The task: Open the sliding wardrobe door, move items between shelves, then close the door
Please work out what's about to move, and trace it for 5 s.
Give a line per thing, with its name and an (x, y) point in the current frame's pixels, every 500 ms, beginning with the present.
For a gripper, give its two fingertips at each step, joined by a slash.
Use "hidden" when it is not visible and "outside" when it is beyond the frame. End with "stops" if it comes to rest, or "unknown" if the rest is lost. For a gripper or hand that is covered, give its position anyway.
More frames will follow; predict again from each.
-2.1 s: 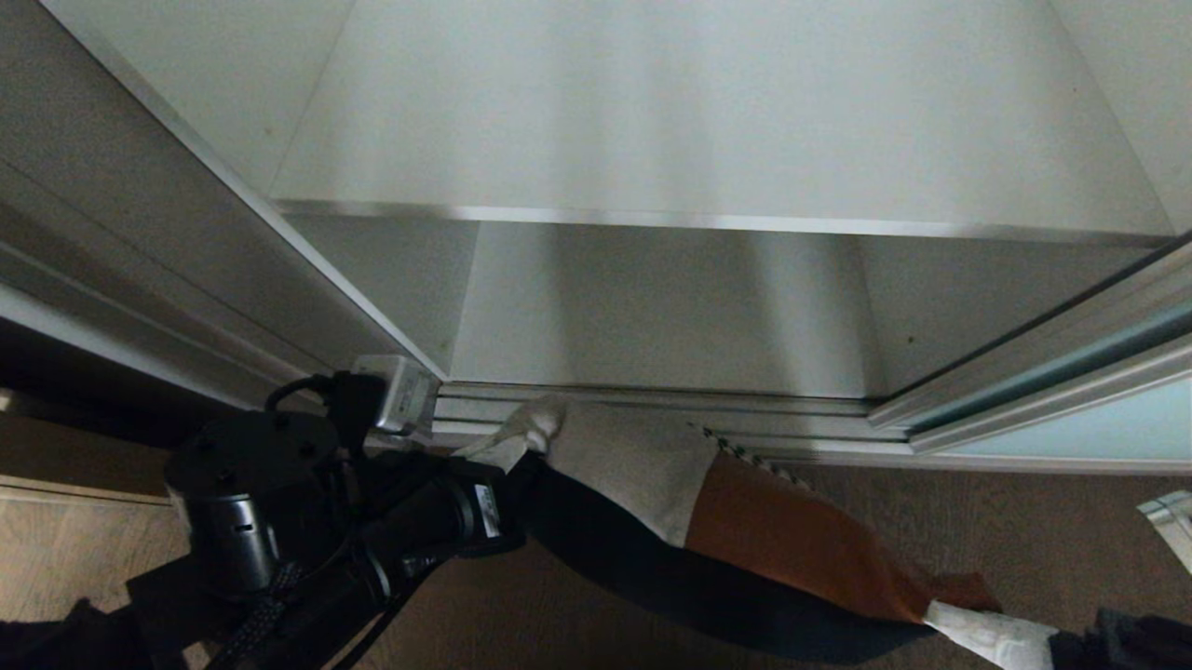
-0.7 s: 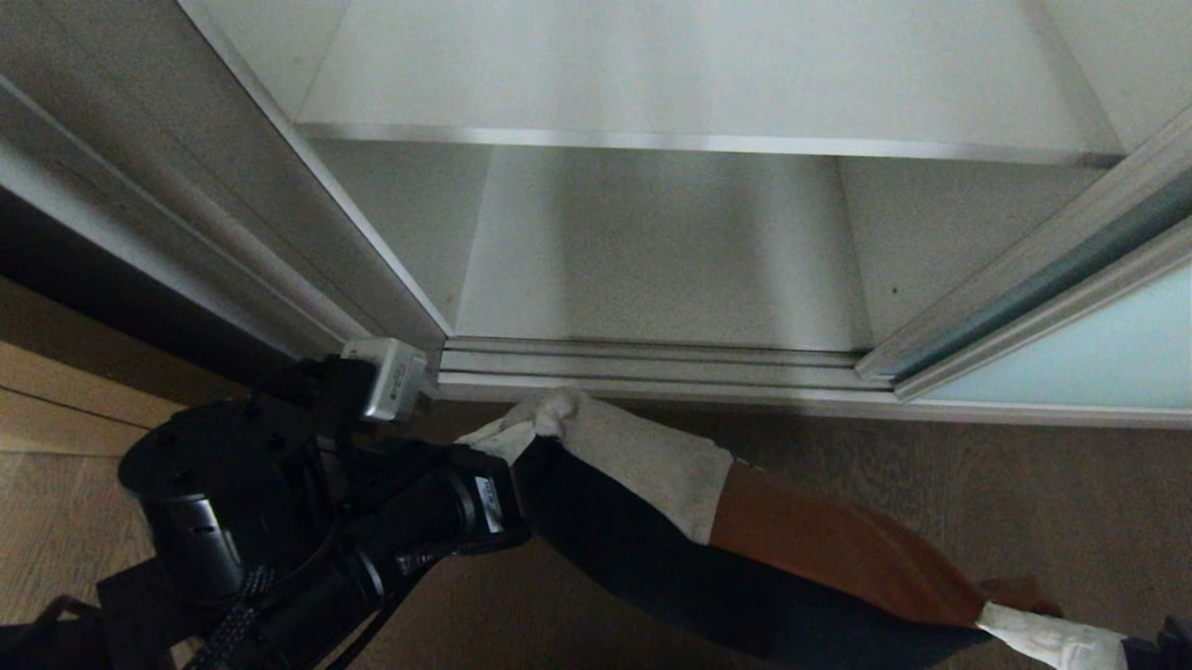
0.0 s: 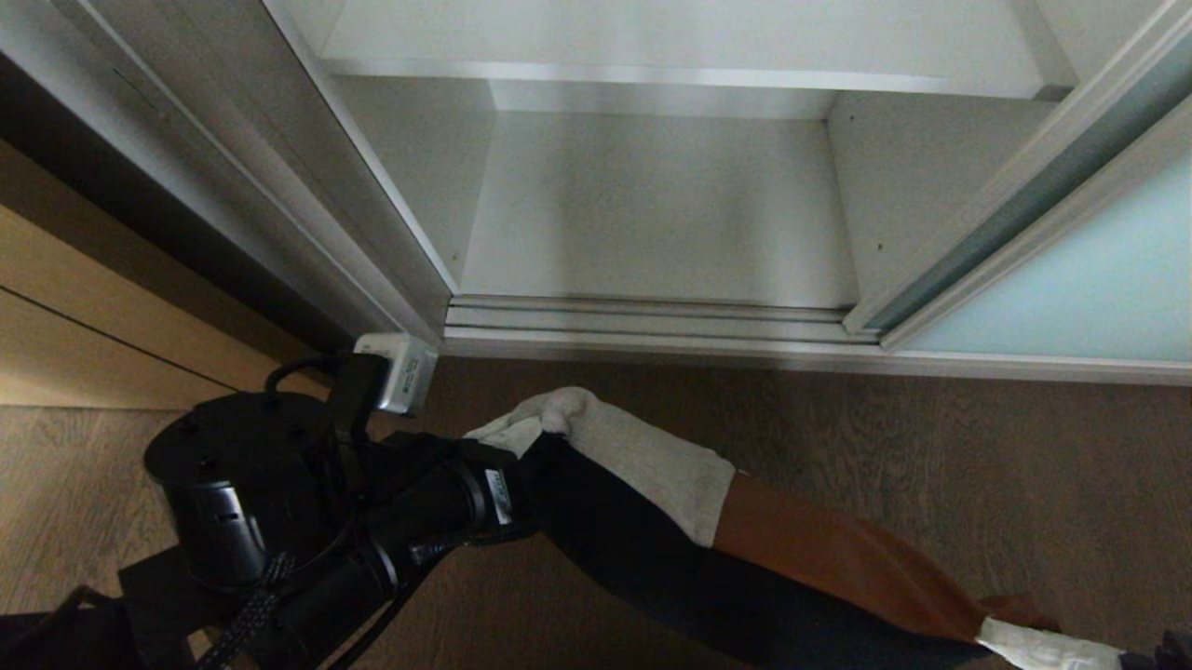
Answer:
patchwork cushion with black back: (745, 547) (744, 549) (742, 551) (741, 554) (737, 559) (733, 564) (729, 569) (725, 573) (722, 577) stops
light blue sliding wardrobe door: (1088, 266) (1084, 269) (1080, 273) (1075, 275) (1069, 276) (1061, 278) (1050, 281) (1041, 288) (1035, 294) (1034, 298) (1043, 307)

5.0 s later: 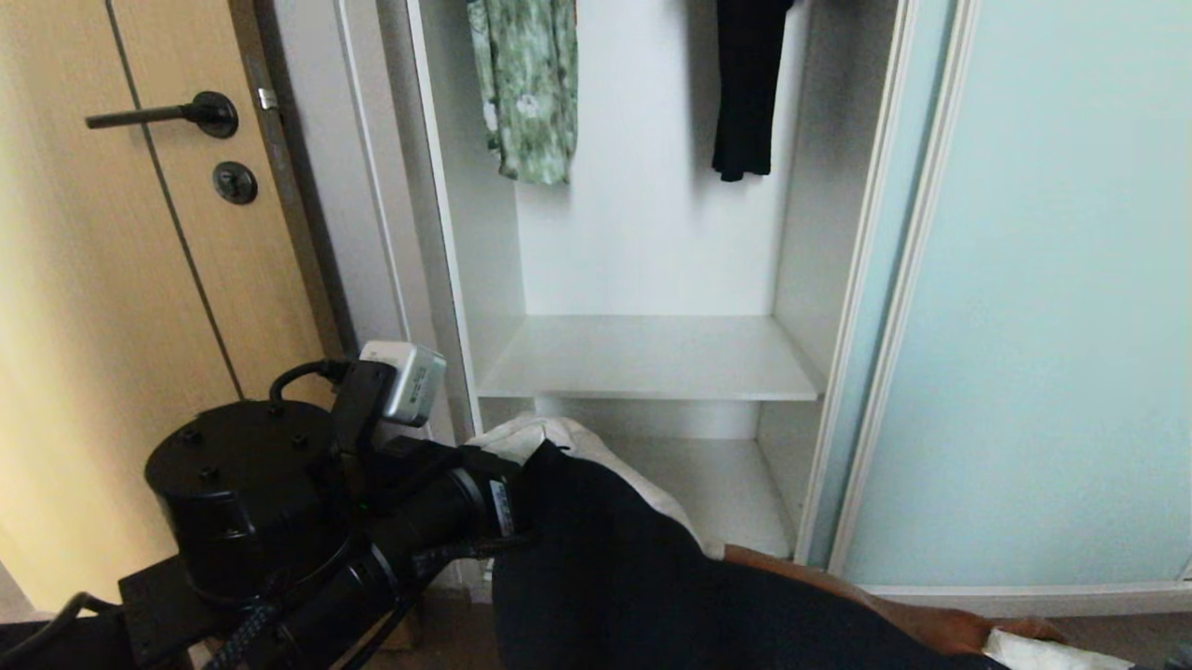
patchwork cushion with black back: (717, 582) (722, 582) (723, 585) (728, 583) (766, 550) (776, 459) (741, 364) (692, 293) (667, 327) (666, 346) (678, 362)
light blue sliding wardrobe door: (1043, 307) (1066, 337) (1092, 375) (1110, 400) stops
robot's left gripper: (527, 420)/(529, 420) (527, 422)/(528, 422) (527, 425)/(529, 425) (529, 429)/(530, 429) (527, 374)/(529, 374) (531, 266)/(532, 266) (528, 99)/(529, 99) (533, 100)/(535, 100) (535, 193)/(536, 193) (542, 227)/(544, 227) (551, 281)/(552, 281)
robot's right gripper: (990, 611)/(991, 610) (989, 609)/(989, 608) (988, 607)/(989, 607) (993, 584)/(993, 583) (1020, 479)/(1021, 479) (1028, 277)/(1028, 279) (969, 130)/(970, 132) (854, 138)/(855, 139) (797, 197)/(799, 198) (796, 262)/(797, 263) (823, 302)/(824, 303)

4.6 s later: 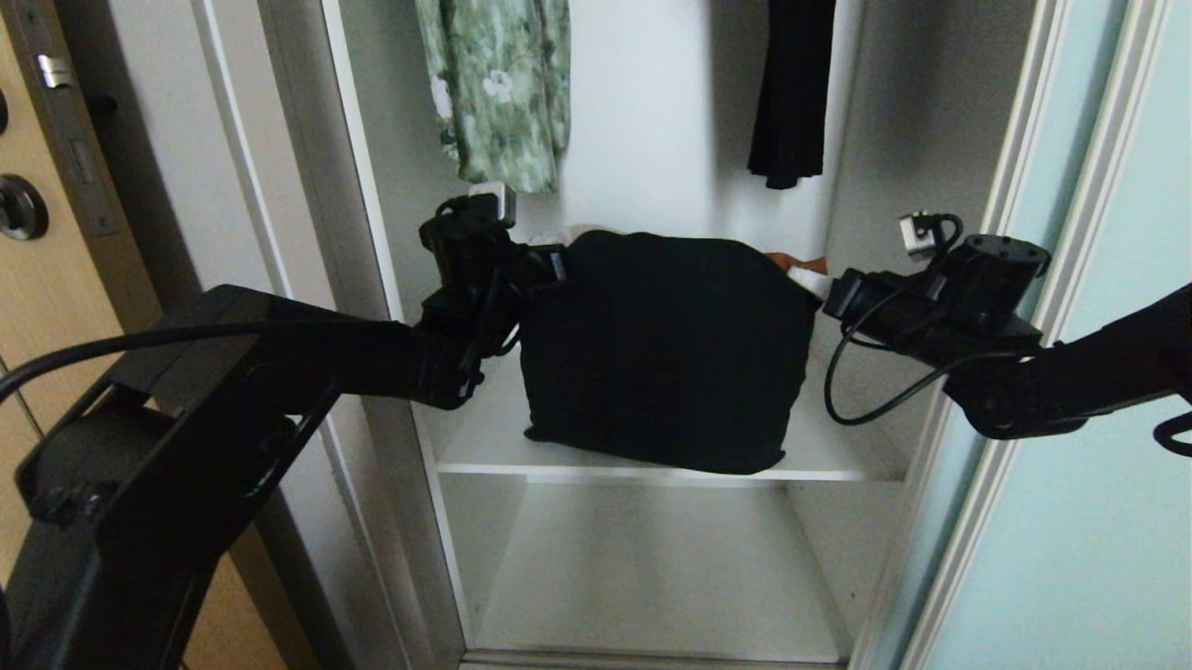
patchwork cushion with black back: (667, 348) (681, 365) (696, 371) (687, 393) (673, 386) (657, 375) stops
robot's left gripper: (543, 238)/(544, 238) (551, 289)/(552, 289) (558, 294)/(559, 294) (551, 372)/(552, 372) (538, 369)/(539, 369) (532, 387)/(532, 387) (528, 403)/(529, 403) (514, 399)/(543, 394) (505, 377)/(552, 369) (500, 346)/(541, 339) (464, 315)/(465, 315)
robot's right gripper: (801, 270)/(802, 271) (831, 304)/(831, 304) (831, 340)/(831, 341) (806, 376)/(807, 377) (788, 376)/(789, 377) (766, 379)/(767, 380) (753, 401)/(754, 402) (741, 400)/(765, 411) (743, 392)/(782, 410) (759, 398)/(797, 415) (813, 416)/(814, 416)

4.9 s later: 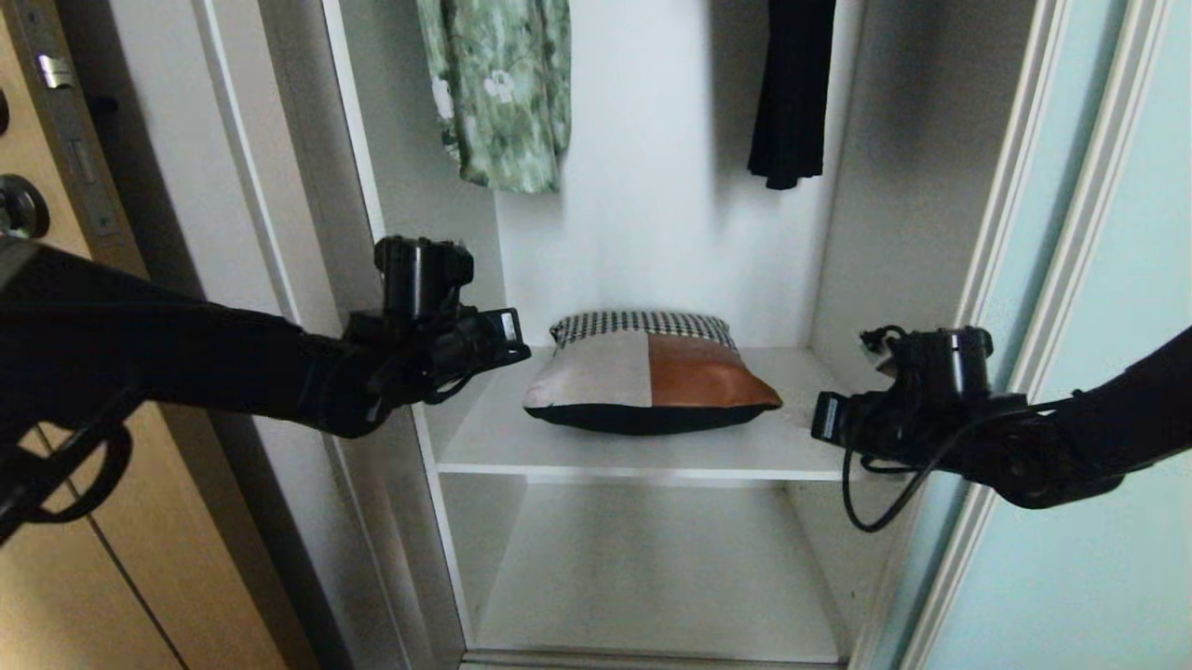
robot's left gripper: (492, 323)/(493, 323) (375, 302)/(377, 302) (161, 453)/(163, 453) outside outside outside stops
robot's right gripper: (794, 408)/(808, 413) (872, 439)/(873, 440) (1054, 521)/(1056, 521) outside outside outside outside outside outside outside outside

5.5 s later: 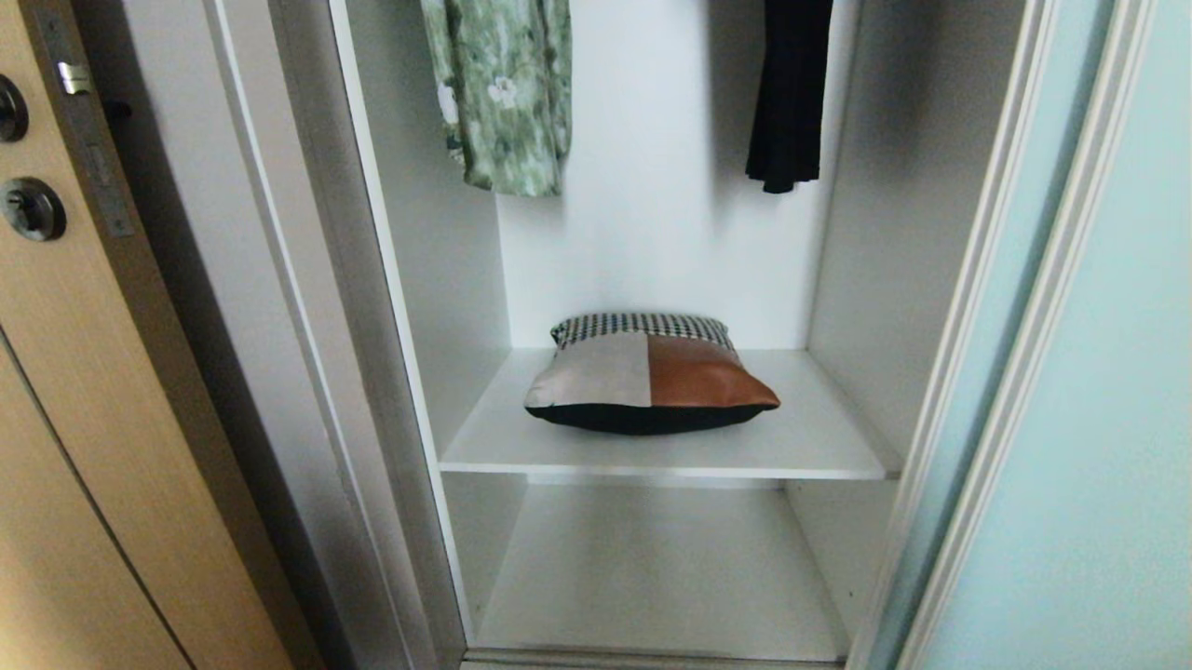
light blue sliding wardrobe door: (1101, 395) (1066, 361) stops
robot's right gripper: outside outside outside outside outside (1046, 304)/outside outside outside outside outside outside

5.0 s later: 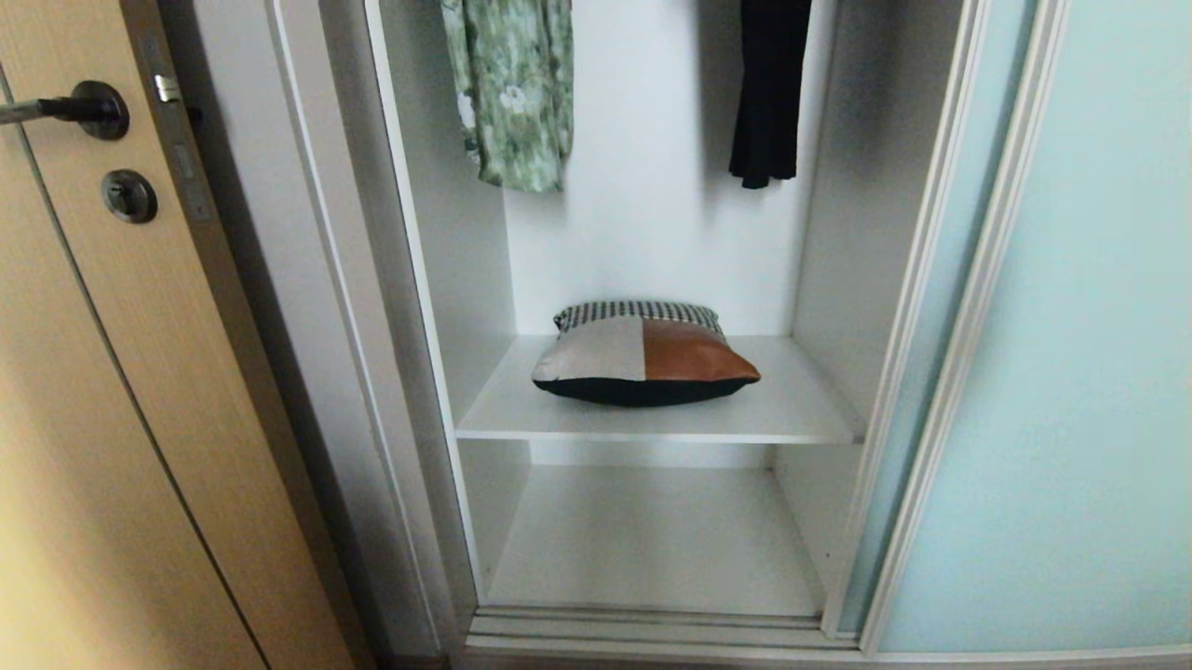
robot's right gripper: outside (1113, 324)/(1114, 325) (1068, 331)/(1069, 332) (1047, 337)/(1047, 338) (1032, 333)/(1033, 333) (1016, 335)/(1017, 336) (998, 338)/(999, 339) (992, 342)/(993, 343) (988, 342)/(989, 343) (982, 341)/(983, 342) (966, 335)/(967, 336)

